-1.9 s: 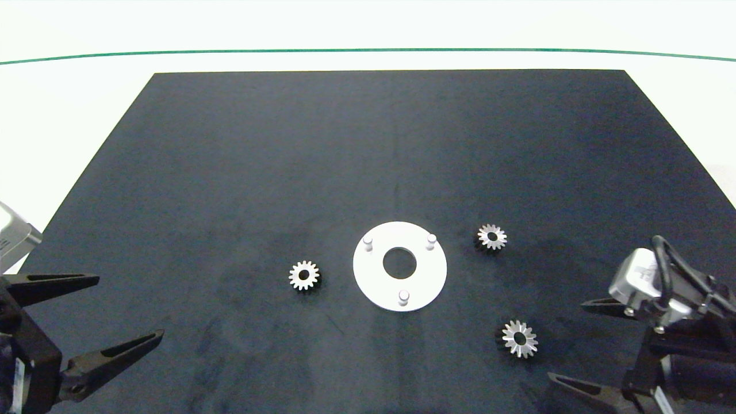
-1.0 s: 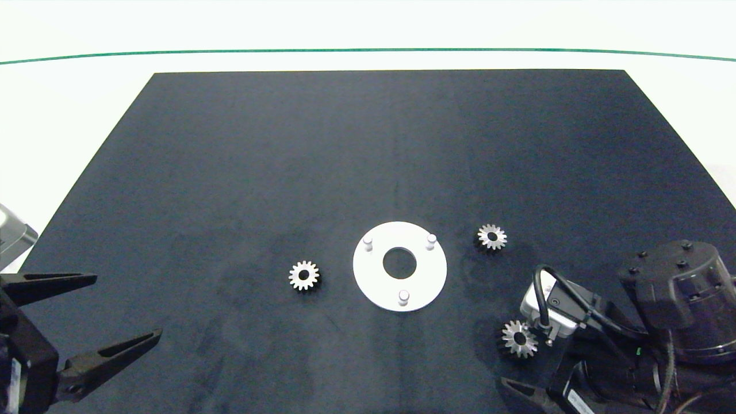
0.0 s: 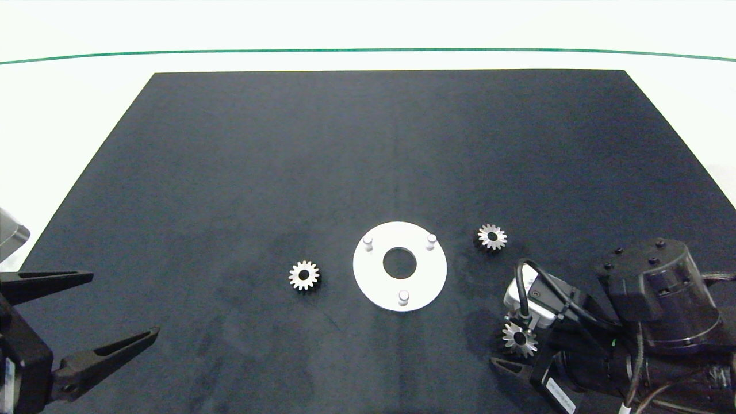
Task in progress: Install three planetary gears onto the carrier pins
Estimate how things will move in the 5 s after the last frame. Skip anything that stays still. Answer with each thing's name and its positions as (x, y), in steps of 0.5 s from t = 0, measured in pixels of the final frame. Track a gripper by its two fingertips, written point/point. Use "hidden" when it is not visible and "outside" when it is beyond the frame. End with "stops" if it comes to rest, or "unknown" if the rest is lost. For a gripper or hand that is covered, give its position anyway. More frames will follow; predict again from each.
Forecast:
small silver gear: (519, 339) (518, 339) (517, 338) (514, 332) (496, 301) (479, 271) (455, 264) (426, 279) (400, 290) stops
robot's left gripper: (86, 276)/(154, 328) (84, 275)/(152, 328) (84, 275)/(152, 328) (84, 277)/(152, 330) (85, 277)/(152, 330) (73, 269)/(143, 322) (32, 263)/(111, 321) (30, 261)/(109, 321) stops
robot's right gripper: (496, 355)/(517, 318) (499, 350)/(514, 323) (502, 345)/(512, 327) (505, 341)/(510, 333) (506, 337)/(507, 334) (488, 285)/(490, 283) (423, 267)/(424, 265) (399, 293)/(400, 291) (388, 300)/(403, 274) (376, 317)/(412, 254) (407, 287)/(446, 226)

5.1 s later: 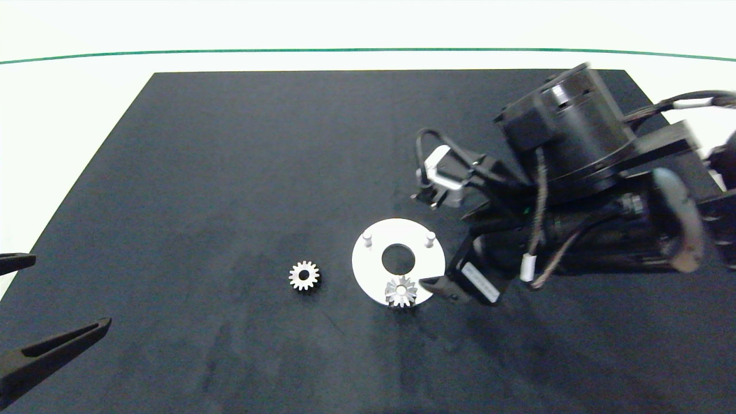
robot's right gripper: (425, 276)/(466, 217) (548, 267)/(598, 220) (510, 251)/(555, 216) (494, 251)/(537, 217) (469, 251)/(510, 218) (464, 250)/(499, 222) (466, 246)/(495, 224) (469, 243)/(491, 226) (472, 241)/(488, 228) (476, 239)/(485, 231) (479, 237)/(483, 234)

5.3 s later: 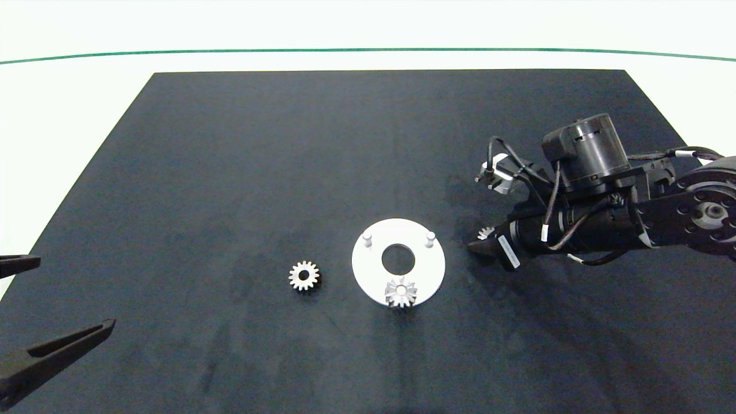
small silver gear: (490, 239) (500, 220) (479, 213) (446, 226) (437, 229) (433, 230) (430, 235) stops
robot's left gripper: (31, 260)/(109, 320) (30, 260)/(109, 320) (30, 259)/(108, 319) (26, 256)/(106, 316) (25, 255)/(105, 315) (23, 253)/(103, 313) (23, 253)/(103, 313) (22, 253)/(103, 313) (35, 261)/(113, 320) (101, 271)/(166, 326) (189, 259)/(241, 306)
robot's right gripper: (481, 236)/(484, 234) (495, 222)/(497, 220) (469, 211)/(472, 208) (434, 228)/(437, 225) (426, 226)/(429, 223) (423, 227)/(426, 225) (404, 248)/(445, 206) (404, 246)/(447, 204) (535, 241)/(591, 197) (653, 300)/(719, 249) (659, 344)/(719, 283)

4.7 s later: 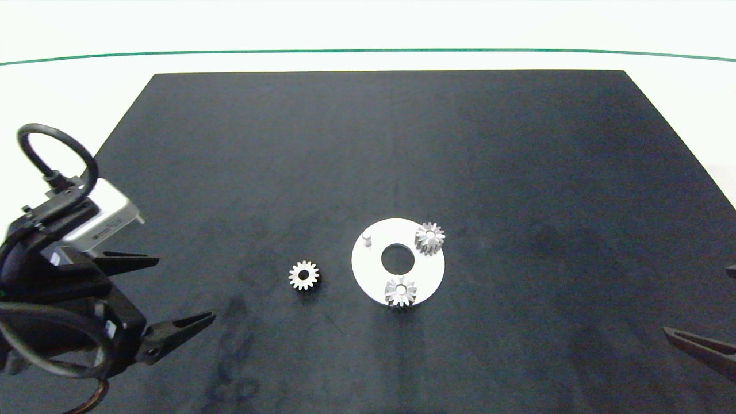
robot's left gripper: (145, 263)/(203, 315) (207, 255)/(257, 299) (239, 256)/(287, 299) (255, 254)/(303, 295) (255, 254)/(303, 292) (258, 256)/(304, 292) (267, 258)/(305, 289) (275, 258)/(307, 282) (292, 265)/(321, 285) (294, 258)/(319, 275) (298, 262)/(315, 273)
robot's right gripper: (666, 325)/(731, 266) (631, 351)/(688, 292) (623, 357)/(678, 298) (624, 358)/(678, 298) (623, 358)/(677, 298) (622, 358)/(677, 299) (620, 359)/(674, 300) (618, 359)/(671, 300) (616, 362)/(668, 303) stops

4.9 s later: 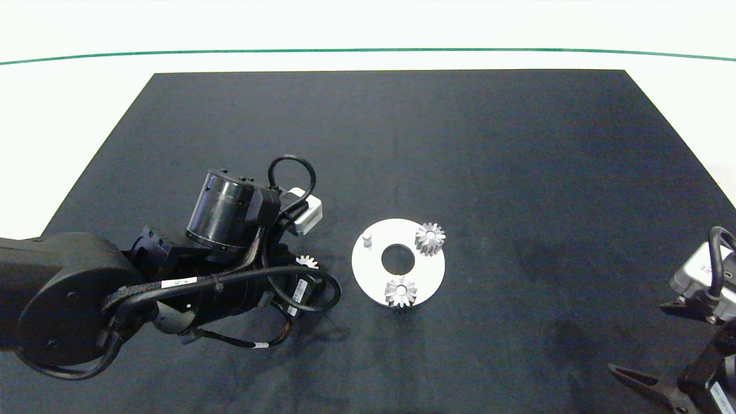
small silver gear: (306, 270) (306, 271) (306, 273) (306, 273) (307, 262) (308, 251) hidden hidden hidden hidden hidden
robot's left gripper: (297, 260)/(316, 273) (302, 265)/(313, 273) (304, 270)/(308, 273) (306, 272)/(306, 272) (307, 270)/(307, 270) (307, 251)/(307, 251) (323, 227)/(323, 227) (355, 222)/(355, 222) (365, 221)/(365, 221) (369, 224)/(369, 224) (369, 225)/(369, 225)
robot's right gripper: (611, 363)/(663, 305) (612, 363)/(664, 304) (613, 362)/(665, 304) (614, 362)/(667, 303) (614, 361)/(667, 302) (615, 360)/(668, 302) (632, 343)/(690, 285) (658, 334)/(721, 273) stops

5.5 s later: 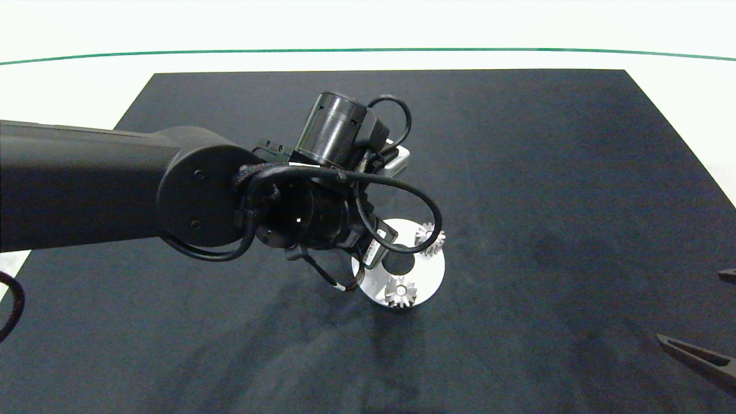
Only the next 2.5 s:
robot's left gripper: (370, 227)/(370, 227) (369, 226)/(369, 226) (368, 227)/(368, 227) (344, 209)/(394, 248) (345, 209)/(394, 248) (314, 205)/(365, 247)

